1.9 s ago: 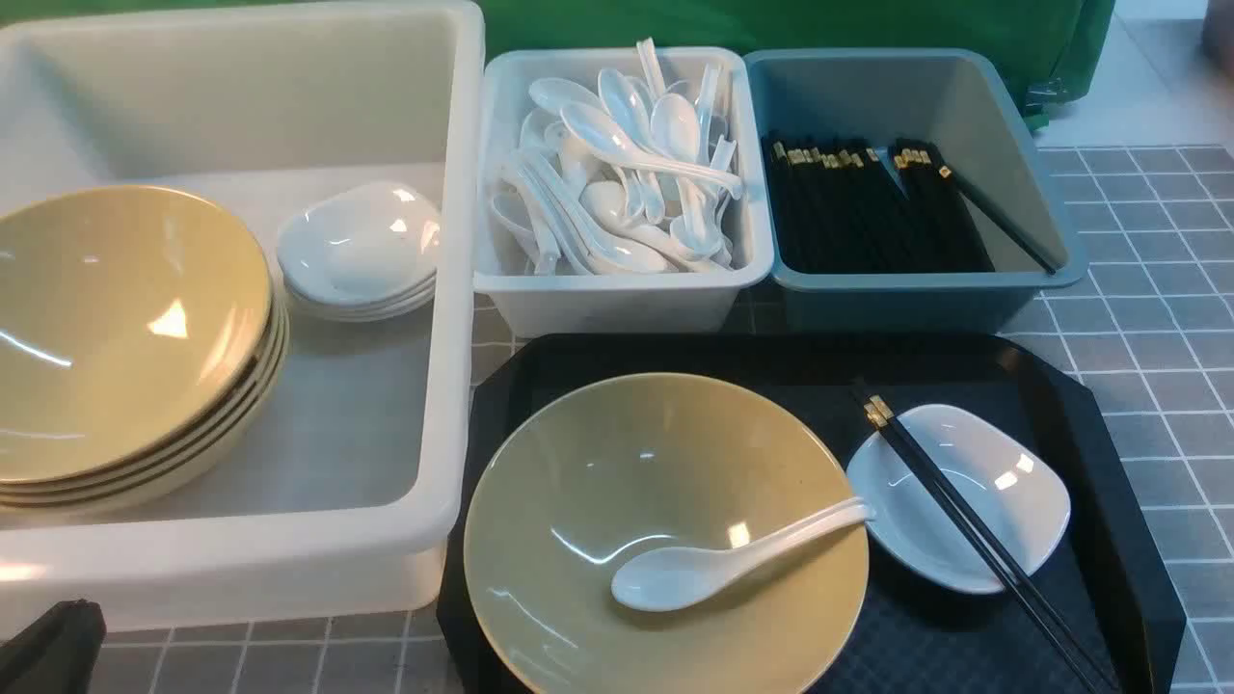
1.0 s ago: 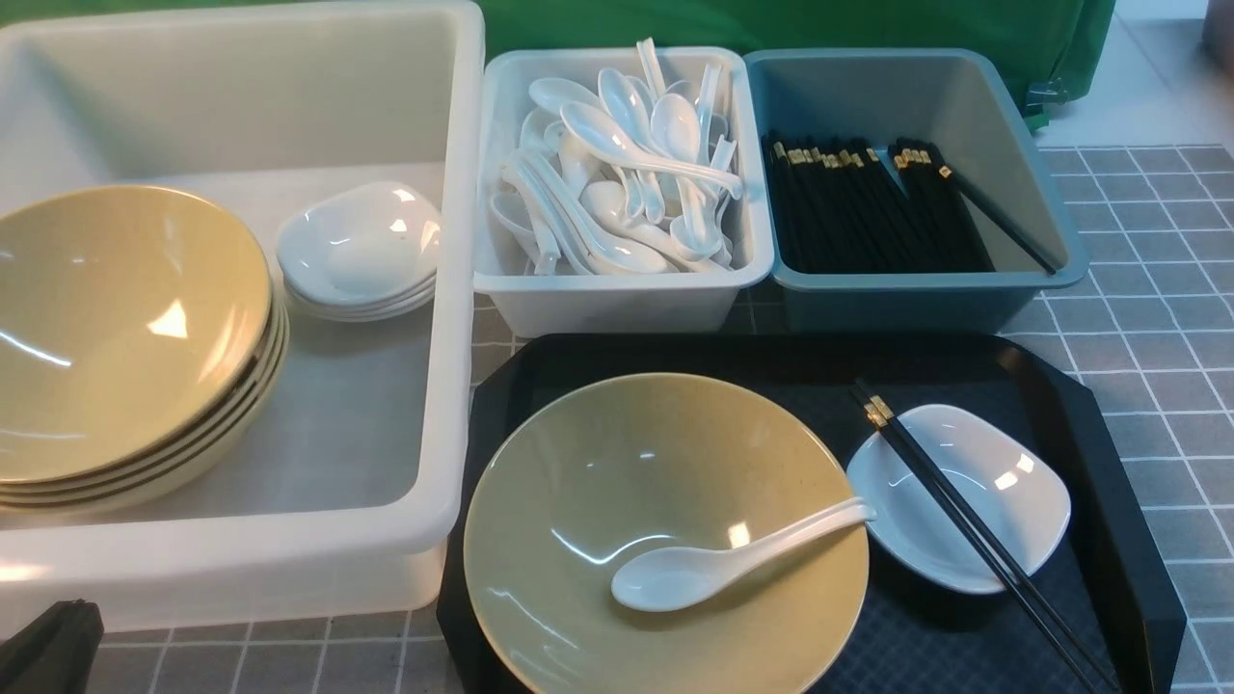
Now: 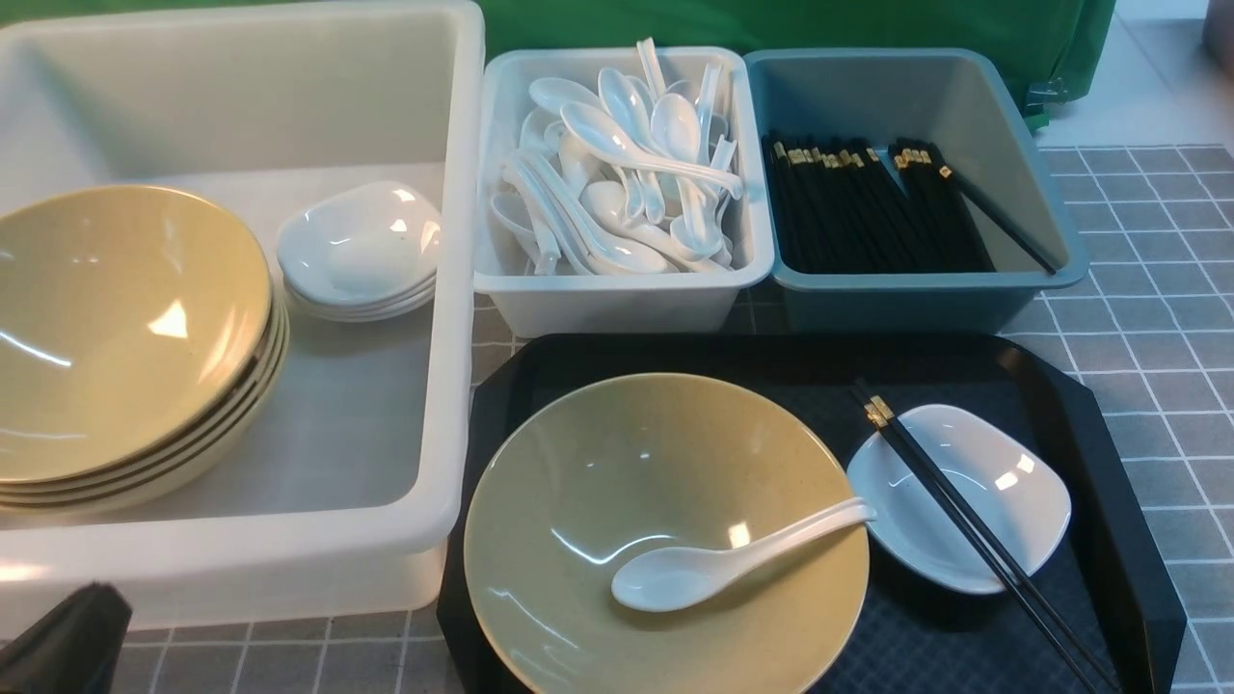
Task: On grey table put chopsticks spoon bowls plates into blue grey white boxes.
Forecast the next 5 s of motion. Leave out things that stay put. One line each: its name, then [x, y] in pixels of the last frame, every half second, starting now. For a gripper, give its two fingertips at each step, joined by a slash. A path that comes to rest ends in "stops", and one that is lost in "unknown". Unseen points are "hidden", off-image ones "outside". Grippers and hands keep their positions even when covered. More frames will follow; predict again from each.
black chopsticks with gold bands: [985, 540] [985, 540] [985, 540] [985, 540] [985, 540] [985, 540] [983, 487] [961, 233] [942, 133] [932, 179] [929, 208]
robot's left gripper: [104, 615]/[104, 615] [95, 549]/[95, 549] [54, 402]/[54, 402] [67, 350]/[67, 350] [574, 405]/[574, 405] [608, 454]/[608, 454] [612, 426]/[613, 427] [642, 294]/[643, 294] [637, 18]/[638, 18] [624, 74]/[624, 75] [508, 231]/[508, 231]
robot's right gripper: outside outside outside [1210, 446]/[1215, 443] [992, 487]/[1014, 468] [906, 526]/[960, 484] [925, 502]/[942, 490] [899, 207]/[920, 194] [893, 42]/[914, 40] [922, 139]/[991, 132] [893, 180]/[966, 154]

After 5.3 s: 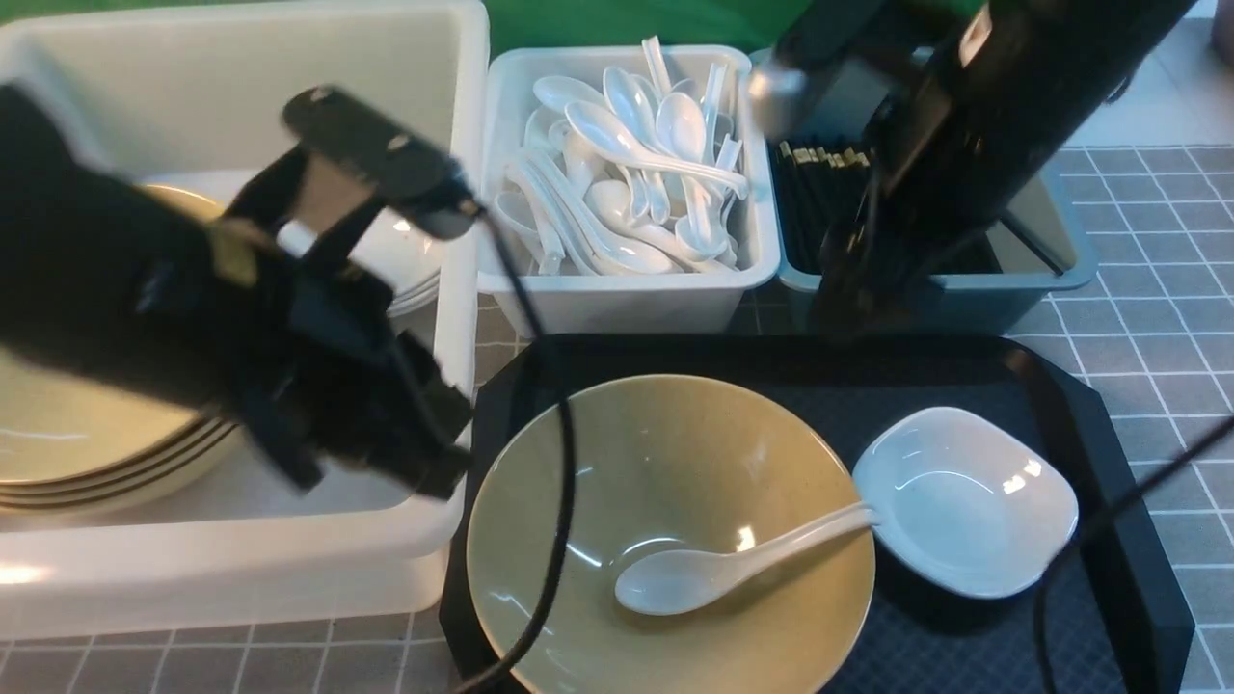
white soup spoon: [729, 559] [729, 559] [729, 539] [716, 460] [684, 315] [652, 170] [643, 141] [640, 141] [640, 141] [640, 141] hidden
large yellow bowl: [667, 544] [667, 544] [670, 544] [674, 544] [676, 544] [678, 544] [676, 544] [672, 543] [685, 533] [643, 405] [347, 211]
robot's left gripper: [450, 420]/[450, 420] [415, 534]/[415, 534] [433, 563]/[434, 563] [444, 486]/[444, 487] [451, 384]/[451, 384] [484, 365]/[485, 365] [569, 211]/[573, 213] [594, 332]/[638, 382] [607, 434]/[638, 462] [585, 305]/[588, 307] [96, 99]/[99, 98]
robot's right gripper: [822, 338]/[866, 270] [740, 566]/[731, 474] [740, 623]/[736, 561] [695, 412]/[696, 371] [624, 51]/[658, 30] [626, 60]/[706, 27] [796, 18]/outside [1059, 287]/[1095, 254] [1198, 313]/outside [1099, 336]/[1132, 299] [835, 382]/[838, 376]

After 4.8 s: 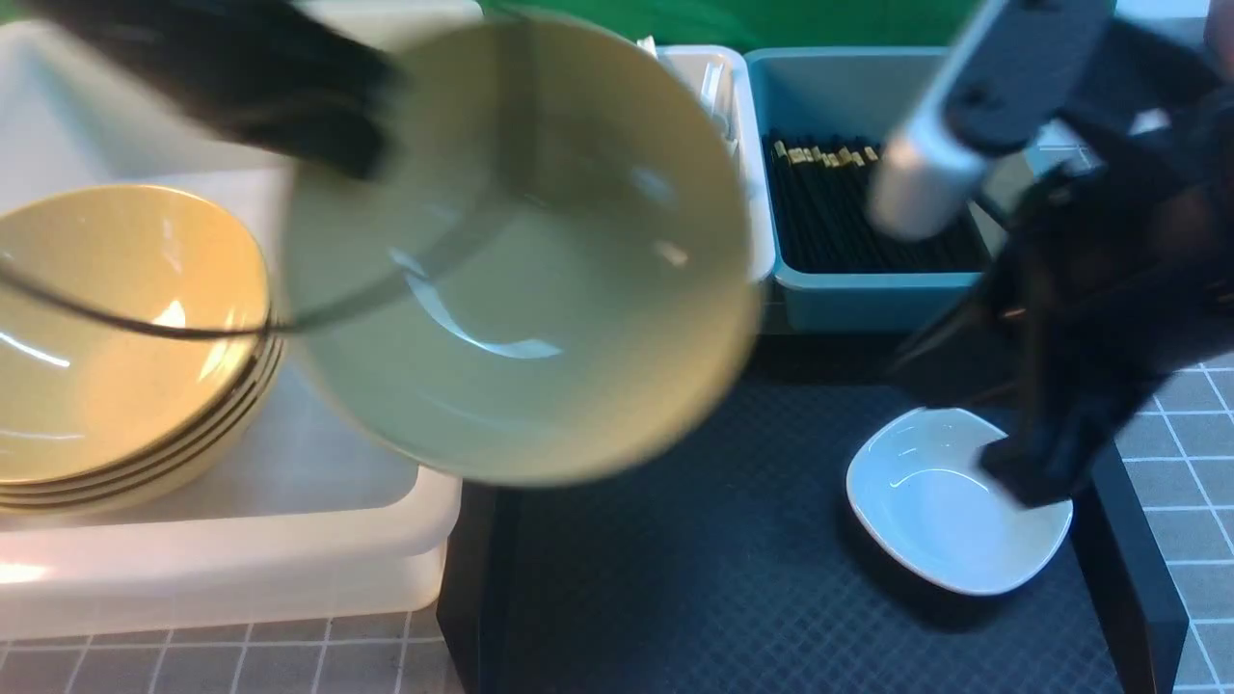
large yellow bowl: [521, 249] [87, 154] [114, 307] [91, 322] stops
small white dish: [960, 499] [960, 499] [960, 499] [960, 499] [960, 499] [960, 499] [962, 508] [898, 463] [501, 58] [256, 81] [347, 210]
robot's left gripper: [360, 153]/[362, 153] outside outside outside [275, 211]/[337, 224] [789, 432]/[844, 472] [850, 470]/[919, 507] [895, 462]/[898, 464] outside [169, 36]/[171, 36] [289, 187]/[293, 187]
robot's right gripper: [911, 381]/[915, 374] [825, 382]/[828, 376] [839, 405]/[841, 398] [839, 406]/[842, 398] [947, 412]/[951, 403] outside outside outside [1048, 385]/[1055, 378] [877, 297]/[883, 290] [809, 311]/[816, 302]

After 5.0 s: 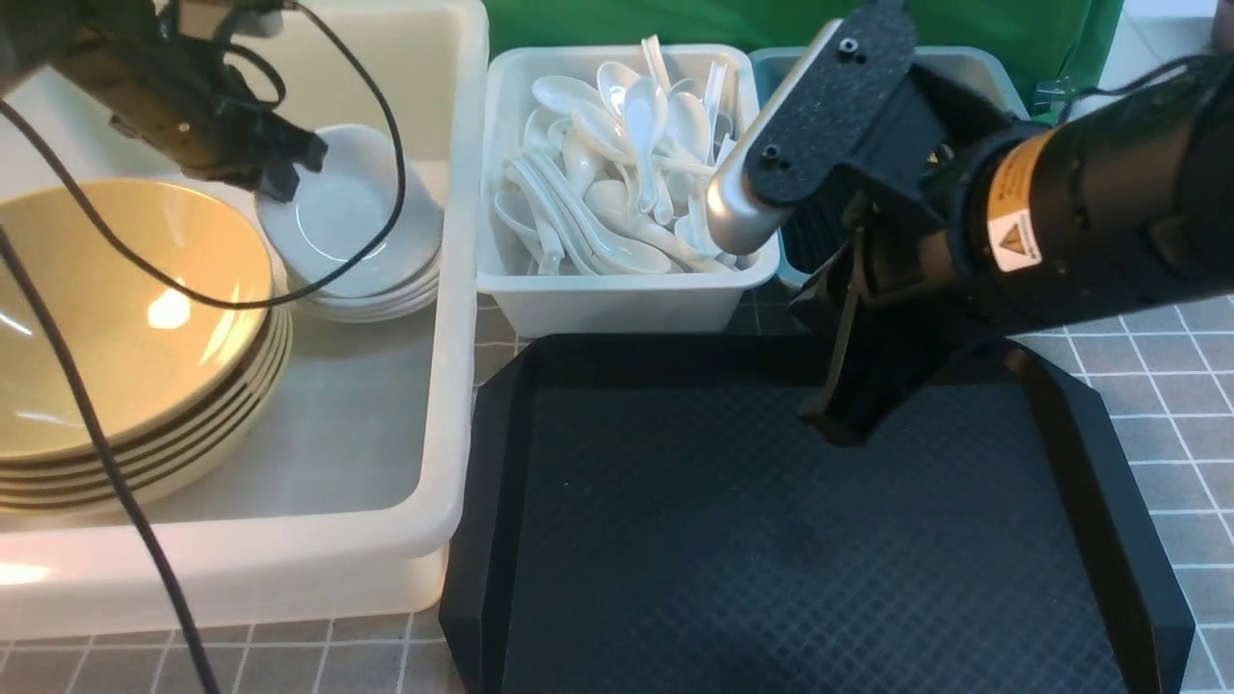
small white dish: [347, 210] [337, 224] [359, 241] stops
robot's left gripper: [289, 187]/[293, 187] [267, 151]/[334, 182] outside [73, 200]/[73, 200] [10, 508]/[10, 508] [28, 579]/[28, 579] [34, 587]/[34, 587] stops
robot's right gripper: [809, 311]/[816, 302] [815, 321]/[822, 311] [841, 289]/[850, 277] [1011, 240]/[1024, 226] [1162, 265]/[1177, 246] [1156, 277]/[1173, 256] [1148, 304]/[1166, 281] outside outside outside outside

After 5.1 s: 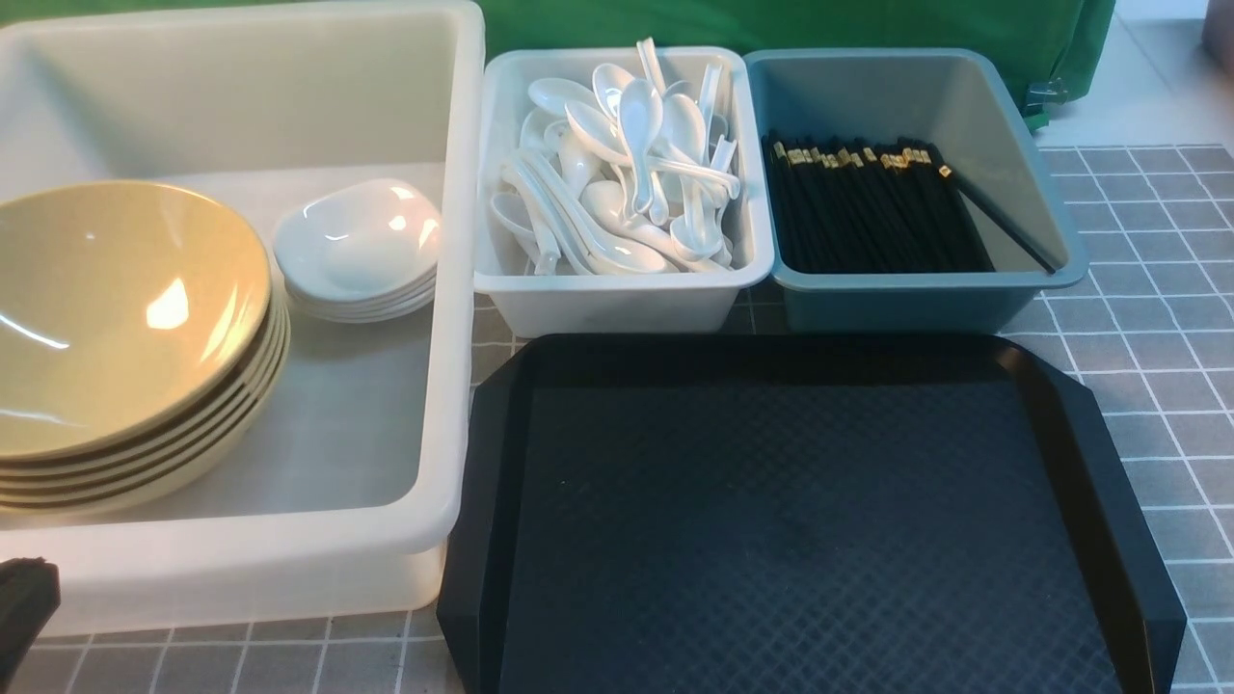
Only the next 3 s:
robot's left gripper: [34, 587]/[34, 587] [37, 546]/[37, 546] [50, 615]/[50, 615] stops

